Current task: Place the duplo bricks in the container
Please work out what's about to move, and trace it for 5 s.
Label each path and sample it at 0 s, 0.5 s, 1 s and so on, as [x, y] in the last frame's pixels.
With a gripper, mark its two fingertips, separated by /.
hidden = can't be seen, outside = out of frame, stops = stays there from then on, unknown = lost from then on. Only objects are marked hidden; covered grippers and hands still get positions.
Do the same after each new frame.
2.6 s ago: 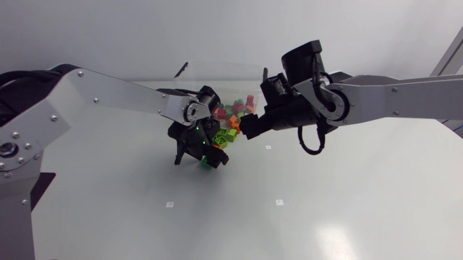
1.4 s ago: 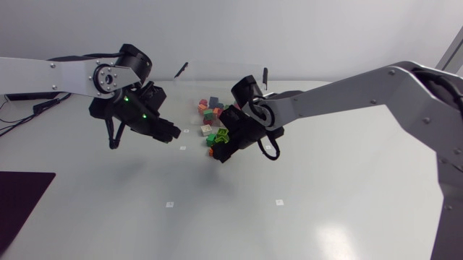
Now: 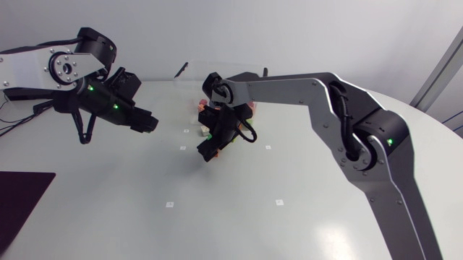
dark green brick: hidden hidden [142, 118] [134, 110] [168, 85] hidden [215, 108] [219, 110] [225, 111] stops
orange brick: [214, 152] [211, 150] [211, 150] [218, 152] [237, 114] [250, 90] [254, 68] [248, 79] [252, 105] [256, 113] [256, 113]
robot's left gripper: [145, 129]/[154, 132] [140, 123]/[149, 126] [134, 119]/[144, 123] [126, 115]/[135, 118] [162, 89]/[171, 92] [195, 74]/[203, 75] [198, 69]/[217, 74] [179, 75]/[202, 87] [179, 110]/[197, 126] [179, 110]/[196, 126] [192, 133]/[208, 150]
robot's right gripper: [206, 163]/[221, 151] [200, 156]/[222, 150] [205, 153]/[223, 151] [215, 156]/[224, 155] [230, 120]/[240, 120] [244, 93]/[254, 94] [247, 70]/[257, 72] [238, 72]/[247, 74] [234, 95]/[253, 95] [233, 91]/[262, 91] [241, 122]/[272, 119]

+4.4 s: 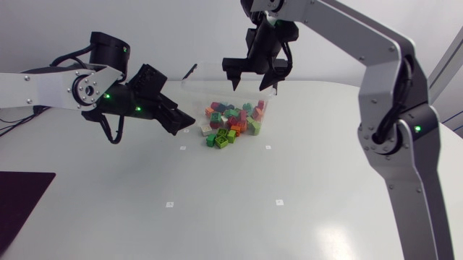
dark green brick: [211, 140] [211, 140] [211, 140] [212, 138] [212, 138] [210, 140] [210, 140] [210, 140] [209, 141] [204, 147] [217, 136]
robot's left gripper: [178, 109]/[196, 125] [189, 129]/[206, 145] [197, 137]/[213, 152] [202, 135]/[218, 146] [207, 141]/[216, 146] [190, 139]/[197, 143] [193, 140]/[204, 148] [206, 139]/[218, 151] [211, 143]/[215, 148] [203, 150]/[207, 154] [215, 140]/[219, 144]
robot's right gripper: [233, 92]/[261, 92] [240, 114]/[272, 110] [243, 144]/[272, 140] [247, 160]/[275, 156] [236, 162]/[261, 153] [225, 163]/[246, 150] [224, 152]/[244, 141] [228, 157]/[247, 146] [227, 149]/[245, 138] [228, 154]/[245, 141] [237, 150]/[255, 137]

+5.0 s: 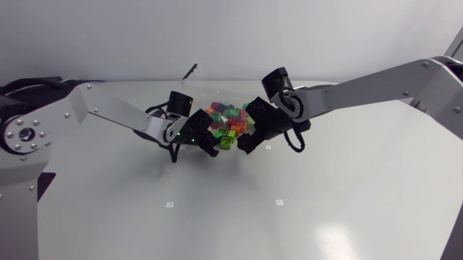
dark green brick: [217, 136] [231, 143] [190, 121] [196, 99] [202, 77] [205, 80] [206, 99] [207, 118] hidden [207, 118] hidden
lime green brick: [226, 143] [239, 151] hidden hidden [251, 126] [250, 115] [247, 95] [245, 75] [226, 101] stops
robot's left gripper: [215, 140]/[219, 144] [230, 146]/[234, 150] [191, 126]/[195, 129] [183, 90]/[188, 94] [196, 71]/[201, 74] [200, 74]/[215, 82] [176, 76]/[194, 92] [198, 113]/[211, 131] [207, 127]/[221, 144] [199, 122]/[214, 137] [208, 121]/[224, 136]
robot's right gripper: [237, 150]/[255, 137] [246, 155]/[263, 142] [234, 160]/[249, 146] [239, 157]/[245, 151] [250, 140]/[256, 134] [251, 122]/[258, 118] [249, 86]/[256, 83] [243, 84]/[250, 81] [235, 82]/[255, 75] [250, 94]/[272, 87] [254, 117]/[275, 107]

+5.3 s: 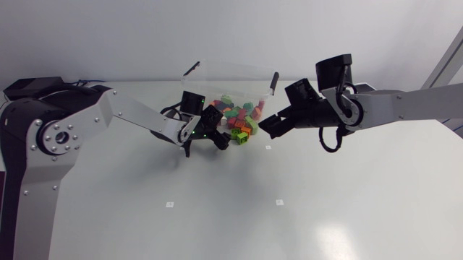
lime green brick: [242, 138] [242, 138] [242, 138] [246, 139] [251, 141] [257, 141] [259, 138] [262, 132] [262, 108] [258, 83] [247, 101]
white brick: hidden [201, 131] [201, 130] [201, 130] [201, 131] [201, 131] [202, 134] [202, 136] [202, 126] [202, 111] [208, 87]
robot's left gripper: [216, 124]/[231, 139] [188, 118]/[204, 131] [177, 115]/[194, 129] [176, 114]/[193, 127] [180, 117]/[195, 130] [190, 118]/[203, 131] [193, 124]/[204, 138] [199, 132]/[207, 146] [202, 133]/[205, 138] [200, 111]/[203, 117] [206, 97]/[210, 102]
robot's right gripper: [257, 128]/[278, 117] [242, 145]/[261, 132] [235, 150]/[253, 137] [235, 145]/[249, 136] [241, 147]/[247, 143] [254, 148]/[260, 143] [257, 144]/[263, 139] [258, 143]/[265, 137] [260, 115]/[268, 110] [256, 89]/[264, 86] [247, 86]/[256, 83]

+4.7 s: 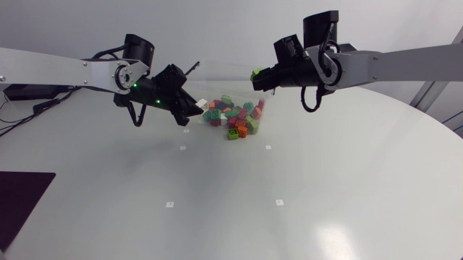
lime green brick: [257, 75] [240, 118] stops
white brick: [202, 105] [213, 74] [228, 72] [239, 103] stops
orange brick: [242, 131] [242, 131] [242, 131] [242, 131] [242, 131] [242, 131] [241, 131] [248, 134] [262, 136] [269, 135] [275, 127]
robot's left gripper: [200, 109]/[203, 114] [211, 80]/[215, 85] [226, 75]/[230, 79] [217, 74]/[232, 86] [192, 85]/[205, 103] [204, 118]/[213, 138] [204, 120]/[212, 139] [204, 122]/[211, 142] [220, 135]/[227, 152] [223, 133]/[230, 147] [225, 132]/[230, 140]
robot's right gripper: [253, 82]/[261, 79] [240, 85]/[258, 79] [248, 89]/[272, 81] [250, 127]/[272, 115] [243, 149]/[262, 137] [235, 143]/[252, 132] [236, 142]/[248, 134] [243, 141]/[248, 138] [260, 143]/[265, 139] [266, 145]/[271, 142] [272, 137]/[277, 134]

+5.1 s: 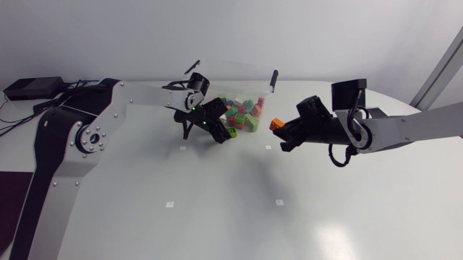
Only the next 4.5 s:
lime green brick: [231, 133] [224, 139] [215, 128] [209, 106] [207, 78] [211, 75] [215, 96] stops
orange brick: [276, 125] [278, 100] [266, 73] [255, 90] [253, 113] stops
robot's left gripper: [227, 133]/[231, 140] [220, 140]/[223, 145] [209, 128]/[213, 133] [205, 115]/[209, 121] [199, 73]/[204, 78] [205, 70]/[210, 74] [208, 68]/[225, 80] [169, 51]/[192, 68] [126, 65]/[155, 83] [85, 82]/[120, 100]
robot's right gripper: [273, 134]/[278, 131] [273, 110]/[278, 107] [260, 80]/[265, 78] [243, 82]/[253, 79] [243, 76]/[265, 69] [264, 102]/[287, 92] [270, 104]/[294, 93] [301, 103]/[329, 92] [338, 114]/[373, 104] [359, 131]/[400, 122]

